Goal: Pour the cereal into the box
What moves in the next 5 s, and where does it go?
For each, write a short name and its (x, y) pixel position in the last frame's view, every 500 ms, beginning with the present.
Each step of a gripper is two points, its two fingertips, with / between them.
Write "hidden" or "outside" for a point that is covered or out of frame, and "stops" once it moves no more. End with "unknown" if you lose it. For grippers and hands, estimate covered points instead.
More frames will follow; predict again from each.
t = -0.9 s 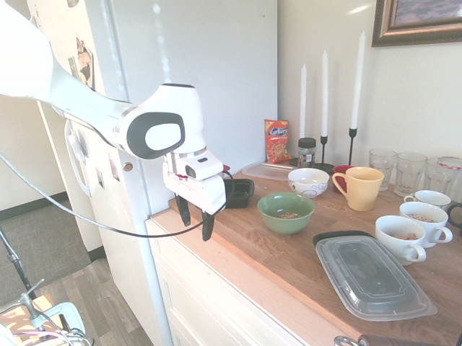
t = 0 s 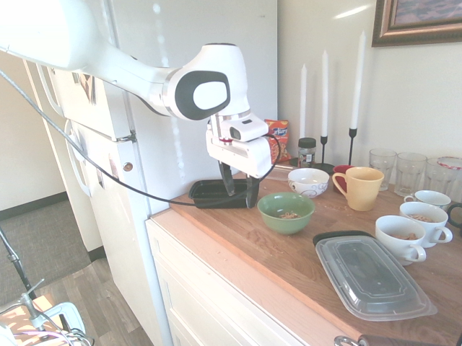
green bowl: (286, 213) (286, 213) (286, 213) (286, 213) (286, 213) (286, 213) (287, 213) (288, 212) (281, 198) (270, 177) (261, 164)
gripper: (252, 205)/(233, 193) (300, 196)/(277, 185) (310, 216)/(286, 205) (321, 223)/(297, 212) (322, 224)/(298, 213) (319, 227)/(302, 219) (314, 228)/(307, 224) (310, 224)/(306, 222) (313, 209)/(312, 208) (299, 169)/(298, 169) (277, 156)/(276, 157)

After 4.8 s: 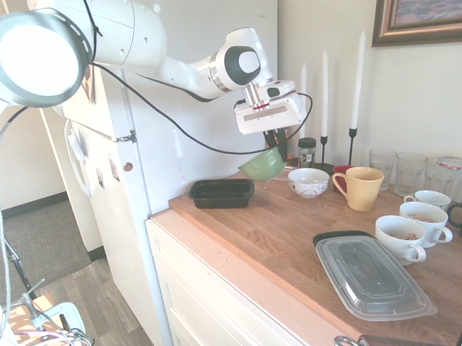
green bowl: (263, 164) (257, 165) (252, 167) (248, 168) (248, 170) (250, 167) (250, 163) (251, 158) (256, 152) (261, 157) (273, 183)
pile of cereal: hidden hidden hidden hidden (235, 187) (232, 191) stops
gripper: (284, 158)/(282, 158) (269, 159)/(268, 160) (260, 154)/(259, 155) (259, 152)/(259, 153) (255, 150)/(255, 151) (252, 145)/(252, 146) (253, 141)/(253, 142) (253, 138)/(253, 140) (262, 122)/(262, 124) (287, 144)/(285, 145) (289, 186)/(287, 186)

